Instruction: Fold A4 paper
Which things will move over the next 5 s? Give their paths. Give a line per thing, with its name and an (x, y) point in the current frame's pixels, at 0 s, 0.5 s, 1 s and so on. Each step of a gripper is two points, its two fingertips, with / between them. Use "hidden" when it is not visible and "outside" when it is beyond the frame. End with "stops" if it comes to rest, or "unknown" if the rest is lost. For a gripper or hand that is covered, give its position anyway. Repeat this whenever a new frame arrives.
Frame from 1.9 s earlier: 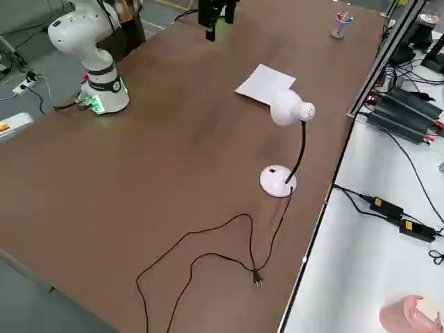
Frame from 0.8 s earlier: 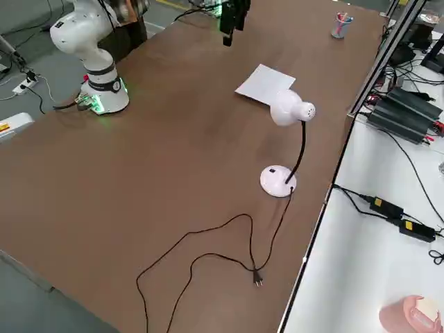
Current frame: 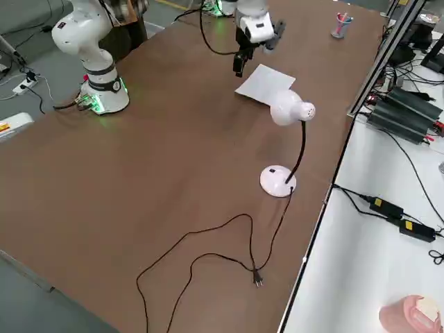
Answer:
white paper sheet: (266, 85) (266, 85) (266, 85) (266, 85) (266, 85) (266, 85) (266, 85) (267, 84) (268, 83) (271, 79) (272, 77)
robot's left gripper: outside (308, 23)/(308, 23) (297, 50)/(297, 50) (290, 68)/(290, 67) (289, 74)/(289, 74) stops
robot's right gripper: (239, 75)/(249, 58) (238, 85)/(243, 75) (241, 90)/(243, 86) (244, 98)/(244, 97) (241, 99)/(242, 99) (242, 98)/(243, 98) (244, 98)/(244, 98) (247, 94)/(247, 94) (252, 87)/(252, 86) (253, 80)/(253, 79) (255, 73)/(255, 72)

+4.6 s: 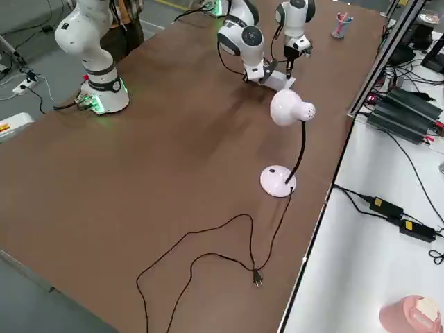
robot's left gripper: (288, 77)/(288, 77) (288, 77)/(288, 77) (289, 77)/(289, 77) (289, 79)/(289, 79) (289, 79)/(289, 79) (291, 78)/(291, 78) (292, 76)/(292, 75) (300, 62)/(300, 62) (304, 58)/(304, 58) (306, 54)/(306, 54) (309, 52)/(309, 48)
robot's right gripper: (253, 78)/(253, 78) (256, 71)/(256, 71) (261, 67)/(261, 66) (260, 70)/(261, 69) (259, 72)/(259, 71) (260, 72)/(260, 71) (259, 70)/(260, 69) (260, 71)/(260, 71) (259, 76)/(259, 76) (257, 76)/(257, 75) (253, 77)/(254, 76)

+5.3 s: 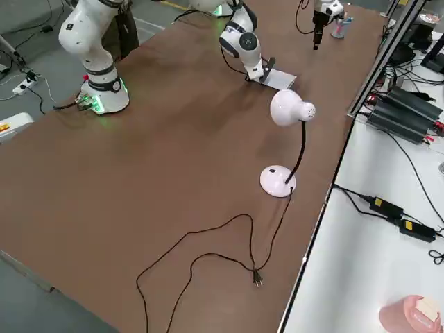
robot's left gripper: (315, 49)/(315, 41) (330, 43)/(326, 35) (337, 39)/(333, 33) (344, 34)/(340, 28) (349, 16)/(350, 12) outside outside outside outside outside outside
robot's right gripper: (254, 77)/(255, 76) (258, 78)/(259, 77) (265, 81)/(265, 81) (270, 81)/(270, 81) (276, 85)/(276, 84) (281, 86)/(281, 85) (284, 89)/(285, 88) (291, 76)/(292, 75) (279, 60)/(281, 49) (247, 73)/(248, 55) (218, 70)/(227, 55)

